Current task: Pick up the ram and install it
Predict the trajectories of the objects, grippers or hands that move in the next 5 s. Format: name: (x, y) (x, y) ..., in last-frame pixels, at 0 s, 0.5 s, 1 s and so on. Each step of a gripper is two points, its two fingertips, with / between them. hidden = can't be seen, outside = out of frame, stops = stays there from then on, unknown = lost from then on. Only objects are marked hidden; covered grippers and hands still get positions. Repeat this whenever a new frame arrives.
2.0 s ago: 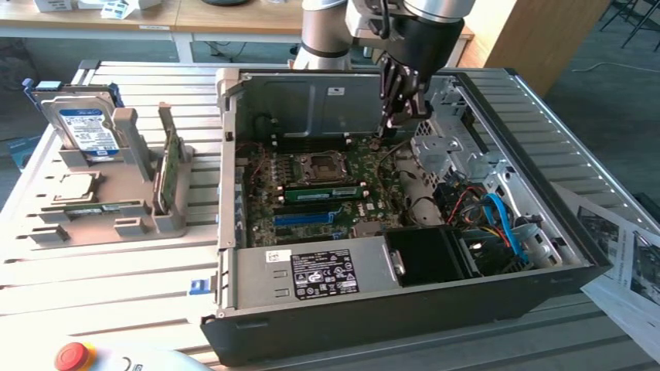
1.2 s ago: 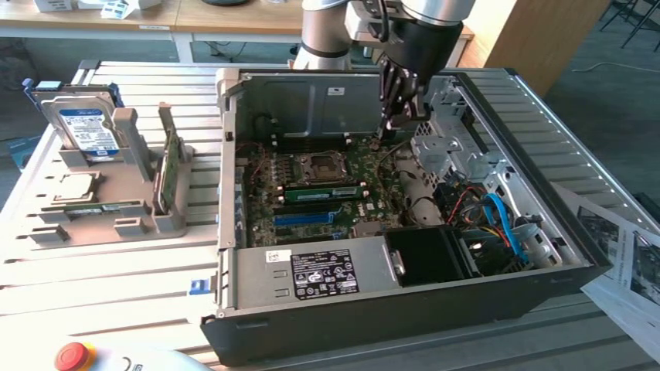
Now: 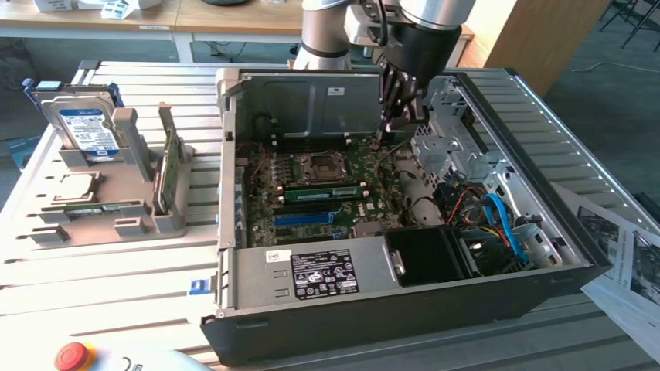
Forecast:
gripper: (384, 140)/(384, 141) (383, 141)/(383, 141) (383, 142)/(383, 142) (383, 143)/(383, 143) (383, 144)/(383, 144) (382, 145)/(382, 146) (381, 147)/(382, 147) (381, 149)/(381, 149) (381, 150)/(381, 150) stops

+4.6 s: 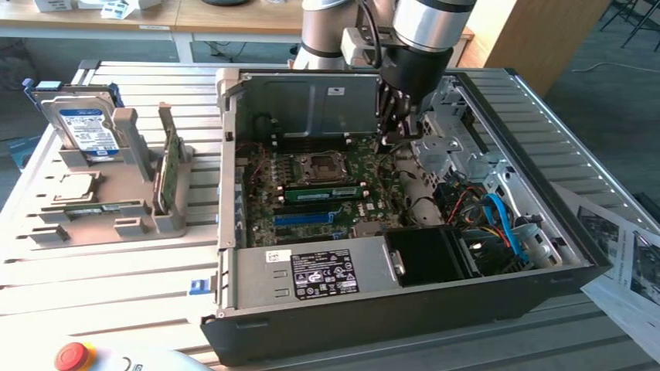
gripper: (380, 152)/(380, 153) (379, 154)/(379, 155) (379, 157)/(379, 157) (378, 159)/(378, 159) (377, 161)/(377, 161) (377, 163)/(377, 164) (376, 166)/(376, 166) (375, 168)/(375, 169) (374, 173)/(374, 173) (373, 176)/(373, 176) (372, 179)/(372, 179)

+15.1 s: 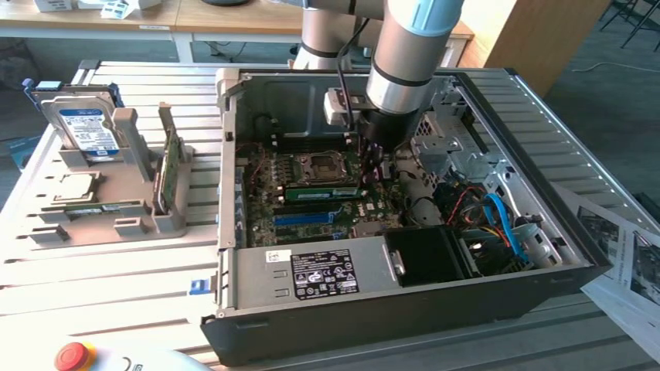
gripper: (362, 188)/(362, 188) (362, 188)/(362, 188) (362, 187)/(362, 187) (363, 185)/(363, 185) (363, 182)/(363, 183) (364, 181)/(364, 181) (364, 179)/(364, 179) (364, 179)/(364, 179) (361, 179)/(361, 179) (356, 179)/(356, 180) (350, 179)/(350, 180)

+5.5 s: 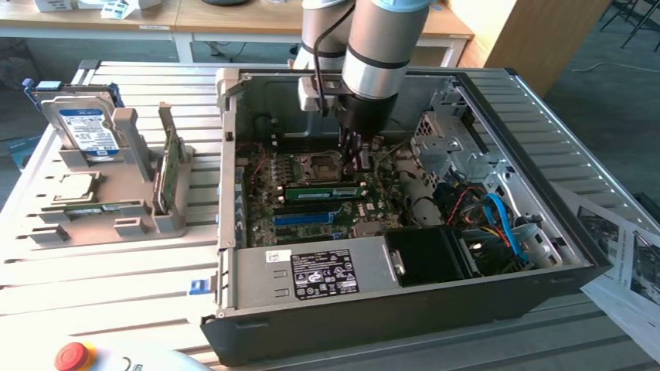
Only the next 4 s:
gripper: (343, 180)/(343, 180) (338, 180)/(338, 180) (333, 180)/(333, 181) (329, 181)/(329, 181) (325, 181)/(325, 181) stops

